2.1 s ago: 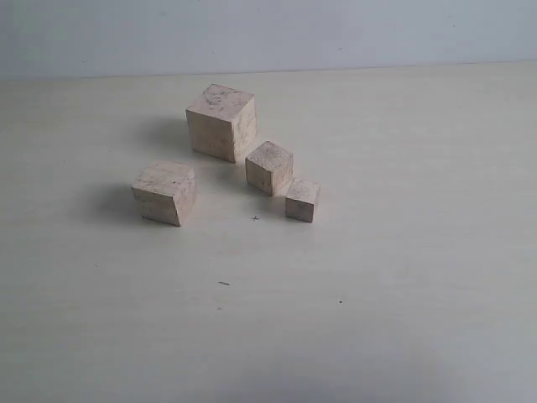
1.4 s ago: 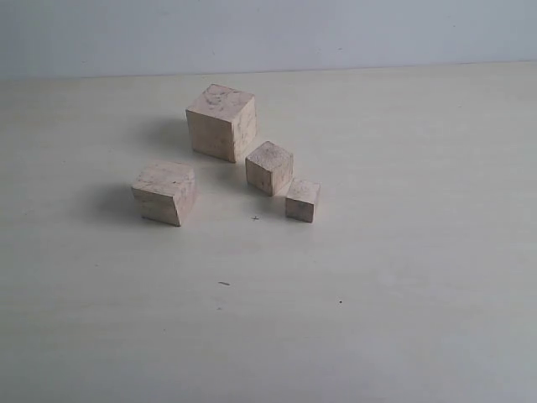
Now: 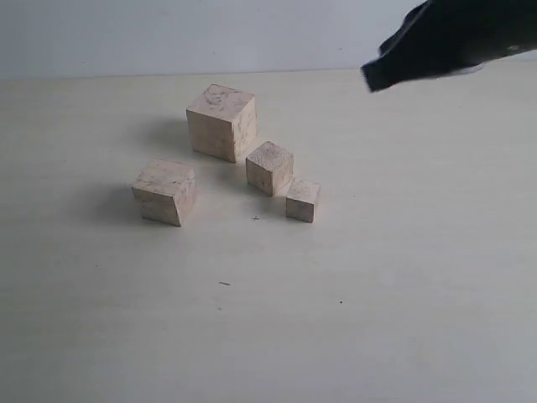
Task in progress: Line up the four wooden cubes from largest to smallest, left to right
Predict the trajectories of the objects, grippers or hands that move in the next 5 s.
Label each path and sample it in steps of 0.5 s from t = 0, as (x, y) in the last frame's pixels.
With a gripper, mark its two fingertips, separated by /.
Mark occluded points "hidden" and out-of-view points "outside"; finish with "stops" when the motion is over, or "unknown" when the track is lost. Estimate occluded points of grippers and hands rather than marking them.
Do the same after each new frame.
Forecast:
robot's right gripper: (380, 63)/(380, 62) (326, 111)/(326, 111) outside (299, 12)/(299, 12) (264, 87)/(319, 41) (256, 84)/(319, 51) (239, 92)/(299, 68) (224, 116)/(263, 68) (204, 116)/(238, 65) (221, 135)/(253, 89) (211, 158)/(235, 109)

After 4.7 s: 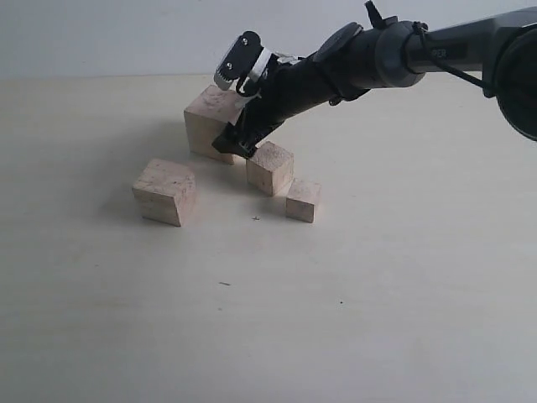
largest wooden cube: (218, 124) (209, 128) (206, 129) (206, 126) (205, 126) (174, 129) (156, 131) stops
robot's right gripper: (216, 147)/(245, 102) (211, 158)/(235, 109) (211, 153)/(245, 114) (204, 139)/(247, 111) (202, 136)/(237, 115) (174, 65)/(174, 65) (179, 65)/(179, 65) (149, 105)/(184, 65) (137, 106)/(166, 63) (140, 126)/(167, 84) (147, 130)/(173, 86)

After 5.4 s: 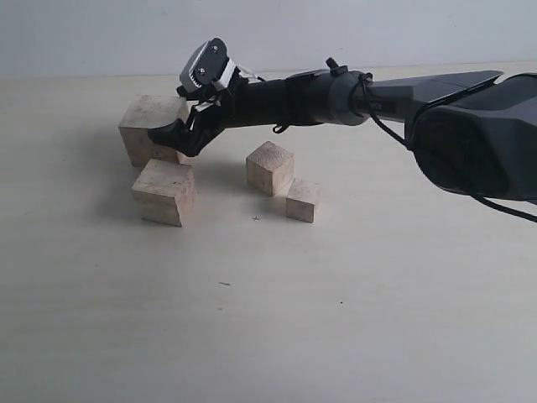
largest wooden cube: (156, 131) (151, 135) (126, 151) (104, 171) (109, 195) (173, 185) (166, 194) (162, 195) stops
second-largest wooden cube: (164, 192) (164, 192) (153, 209) (144, 225) (155, 237) (188, 241) (181, 252) (178, 258) stops
robot's right gripper: (150, 136)/(178, 95) (147, 136)/(171, 99) (134, 123)/(158, 87) (54, 176)/(78, 129) (59, 210)/(80, 161) (144, 183)/(159, 140) (136, 194)/(146, 152) (115, 204)/(126, 157) (117, 204)/(128, 157) (108, 199)/(123, 147) (77, 128)/(111, 97)

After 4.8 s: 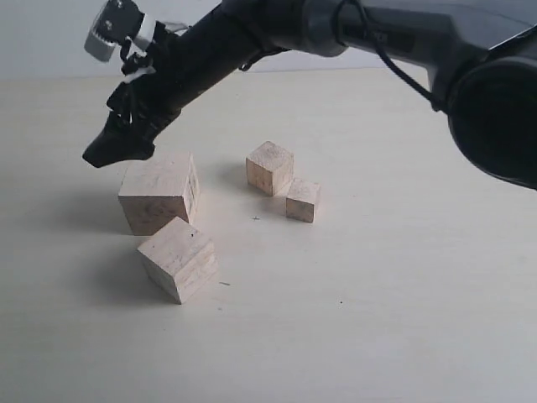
second-largest wooden cube: (178, 259) (178, 259) (178, 259) (178, 259) (178, 259) (188, 252) (240, 214) (234, 200) (224, 199) (216, 196) (214, 196)
robot's right gripper: (85, 161)/(108, 110) (93, 96)/(96, 95) (161, 113)/(161, 113) (174, 198)/(174, 198) (133, 277)/(199, 217) (159, 296)/(209, 246) (253, 250)/(253, 202) (250, 224)/(243, 180) (235, 226)/(236, 185) (228, 227)/(232, 187) (226, 226)/(229, 186)

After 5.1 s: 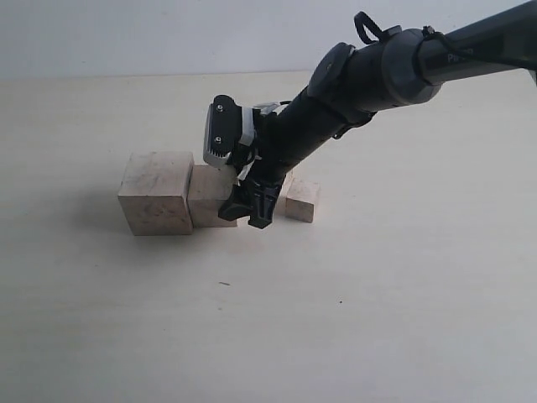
second-smallest wooden cube: (271, 168) hidden hidden (292, 160) (292, 160) (292, 160) (292, 160) (291, 161) (298, 168) (269, 198) (265, 200)
robot's right gripper: (226, 226)/(229, 186) (231, 236)/(234, 191) (235, 227)/(236, 179) (225, 176)/(238, 127) (291, 131)/(300, 121) (293, 138)/(313, 136) (253, 141)/(319, 138) (261, 157)/(316, 157) (276, 167)/(311, 156) (254, 207)/(267, 178) (264, 217)/(267, 185)

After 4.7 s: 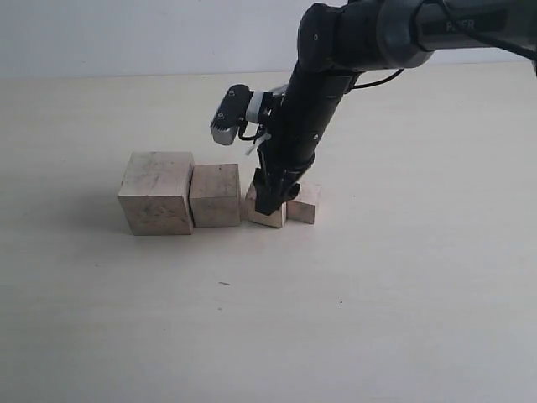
second-smallest wooden cube: (267, 202) (263, 199) (259, 196) stops
robot's right gripper: (260, 214)/(270, 184) (261, 218)/(262, 187) (253, 215)/(252, 183) (251, 214)/(252, 182) (252, 215)/(252, 183) (249, 216)/(250, 185) (251, 235)/(253, 190) (284, 163)/(296, 139) (318, 164)/(318, 164) (312, 172)/(312, 172) (297, 195)/(308, 166)

